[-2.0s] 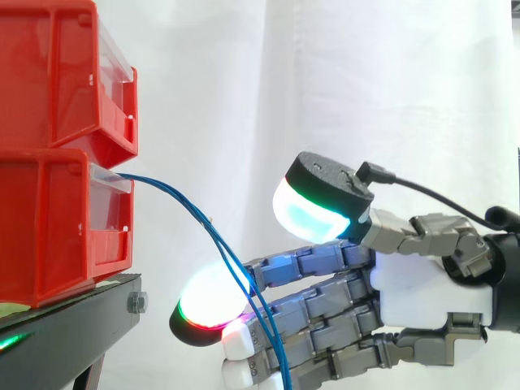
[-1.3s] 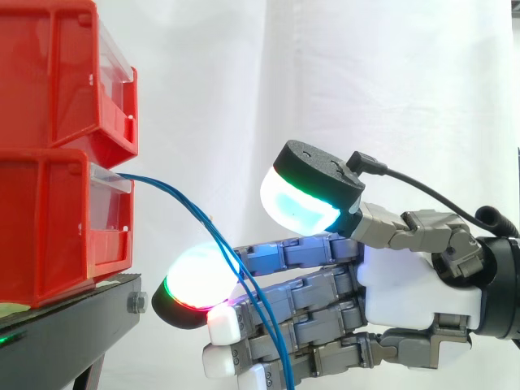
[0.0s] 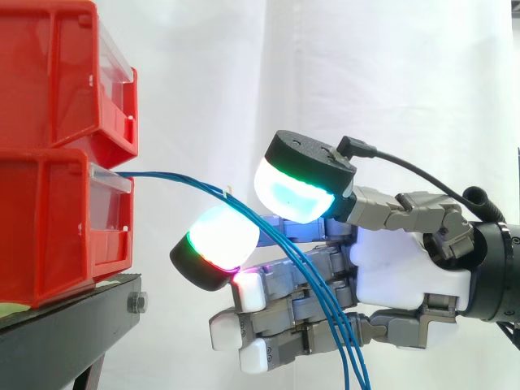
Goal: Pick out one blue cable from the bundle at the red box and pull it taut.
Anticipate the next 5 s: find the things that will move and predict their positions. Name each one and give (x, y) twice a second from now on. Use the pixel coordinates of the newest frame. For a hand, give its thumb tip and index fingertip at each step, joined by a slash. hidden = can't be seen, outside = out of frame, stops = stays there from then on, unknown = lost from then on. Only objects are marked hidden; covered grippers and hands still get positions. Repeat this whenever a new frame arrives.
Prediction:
blue cable with tape marker: (279, 235) (286, 231) (288, 230) (303, 225) (309, 216) (311, 218) (311, 222) (315, 223) (311, 222) (299, 229) (290, 236)
plain blue cable: (270, 235) (279, 229) (284, 229) (296, 221) (300, 209) (304, 213) (298, 213) (298, 208) (297, 212) (276, 229) (262, 239)
plain blue cable: (276, 237) (284, 233) (287, 232) (302, 226) (309, 219) (310, 219) (310, 224) (313, 226) (308, 225) (296, 230) (289, 237)
five-fingered robot hand: (271, 197)/(221, 219) (273, 196)/(234, 214) (283, 188)/(236, 214) (285, 201)/(250, 203) (297, 194)/(262, 195) (297, 193)/(261, 199) (291, 198)/(259, 200) (303, 203)/(266, 197) (308, 200)/(264, 196) (281, 187)/(244, 209) (263, 182)/(233, 220)

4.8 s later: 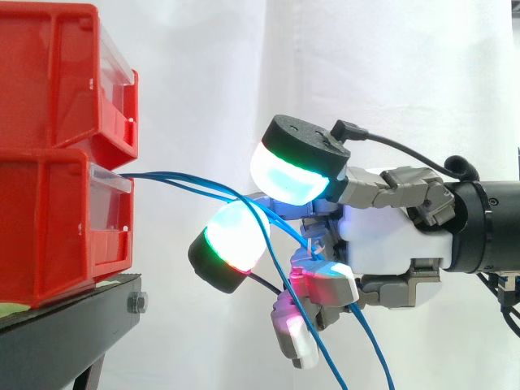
blue cable with tape marker: (294, 232) (284, 242) (275, 250) (276, 249) (276, 248) (276, 247) (281, 242) (281, 244) (282, 244) (285, 241) (288, 238)
plain blue cable: (266, 236) (254, 242) (249, 245) (248, 246) (247, 246) (246, 246) (245, 244) (237, 244) (232, 243) (235, 242) (237, 241)
plain blue cable: (292, 232) (283, 244) (274, 250) (274, 249) (274, 248) (274, 247) (279, 242) (276, 249) (274, 255) (279, 247) (285, 240)
five-fingered robot hand: (267, 180)/(235, 214) (257, 184)/(229, 228) (254, 219)/(232, 250) (254, 217)/(232, 247) (253, 216)/(233, 244) (253, 214)/(233, 241) (252, 213)/(237, 231) (266, 229)/(245, 227) (276, 239)/(250, 223) (269, 228)/(244, 224) (262, 217)/(238, 226)

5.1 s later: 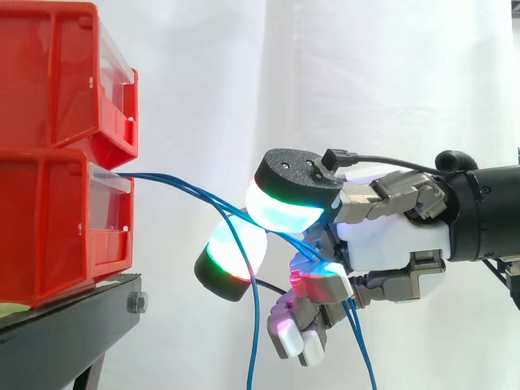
blue cable with tape marker: (288, 237) (288, 234) (292, 230) (299, 224) (305, 218) (308, 218) (313, 212) (321, 197) (319, 197) (314, 215) (307, 237)
plain blue cable: (238, 241) (239, 238) (236, 237) (231, 236) (225, 235) (226, 235) (229, 234) (219, 232) (210, 236) (214, 239) (219, 241)
plain blue cable: (286, 239) (286, 235) (290, 231) (297, 225) (304, 219) (307, 219) (311, 213) (319, 199) (318, 199) (312, 216) (304, 241)
five-fingered robot hand: (261, 214)/(237, 227) (263, 216)/(239, 219) (269, 214)/(242, 214) (278, 210)/(246, 210) (288, 206)/(250, 206) (273, 183)/(249, 208) (263, 172)/(248, 202) (267, 166)/(253, 187) (262, 149)/(251, 185) (260, 182)/(256, 210) (274, 219)/(263, 237)

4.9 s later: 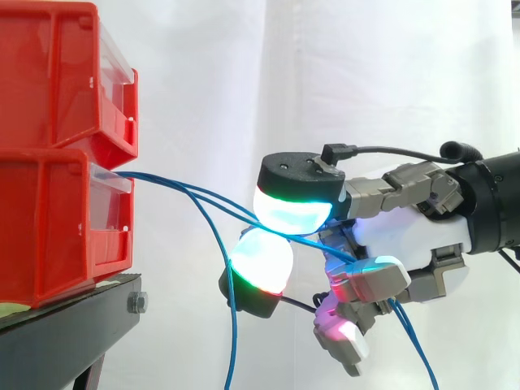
blue cable with tape marker: (308, 240) (305, 226) (310, 213) (316, 203) (321, 194) (315, 200) (306, 208) (304, 211) (305, 218) (305, 220) (300, 227)
plain blue cable: (220, 242) (212, 238) (205, 236) (201, 234) (197, 233) (194, 239) (191, 248) stops
plain blue cable: (305, 241) (296, 238) (305, 225) (310, 217) (314, 210) (267, 230) (202, 245) stops
five-fingered robot hand: (272, 219)/(263, 241) (280, 219)/(264, 224) (286, 206)/(266, 204) (296, 200)/(273, 194) (306, 193)/(280, 183) (323, 218)/(277, 190) (307, 203)/(268, 197) (272, 168)/(263, 200) (277, 176)/(262, 207) (263, 162)/(259, 207) (274, 193)/(259, 216)

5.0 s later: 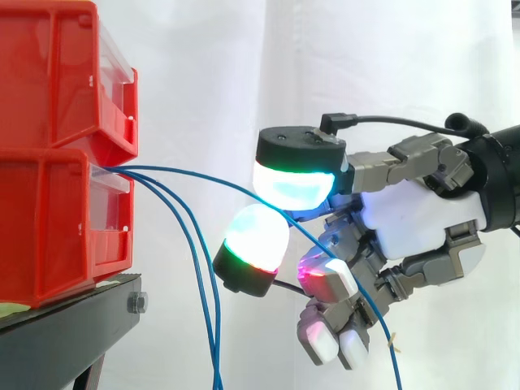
blue cable with tape marker: (300, 227) (308, 229) (317, 231) (311, 242) (325, 229) (350, 202) (350, 182) (350, 161) (350, 171) (350, 182) (350, 187)
plain blue cable: (193, 249) (195, 249) (197, 248) (187, 247) (177, 244) (178, 244) (181, 244) stops
plain blue cable: (203, 246) (199, 249) (196, 252) (192, 248) (191, 241) (195, 241) (200, 241) (206, 241) stops
five-fingered robot hand: (274, 193)/(259, 216) (279, 196)/(263, 216) (284, 198)/(267, 216) (295, 221)/(277, 237) (322, 217)/(305, 234) (339, 186)/(323, 204) (328, 160)/(311, 174) (317, 134)/(300, 145) (319, 144)/(301, 155) (321, 155)/(302, 165) (321, 160)/(301, 170)

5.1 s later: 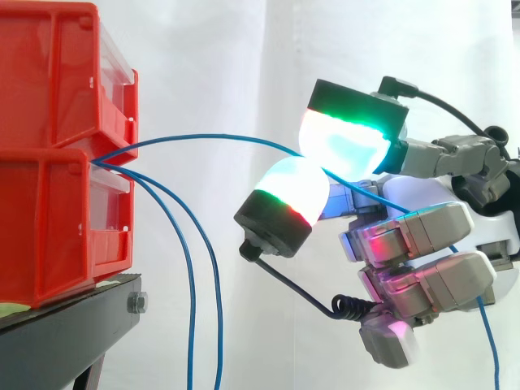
blue cable with tape marker: (350, 186) (336, 218) (335, 211) (334, 205) (333, 191) stops
plain blue cable: (184, 245) (173, 245) (175, 245) (176, 245) (181, 245) stops
five-fingered robot hand: (320, 159)/(300, 169) (339, 209)/(321, 220) (338, 204)/(320, 214) (336, 198)/(318, 208) (330, 180)/(309, 188) stops

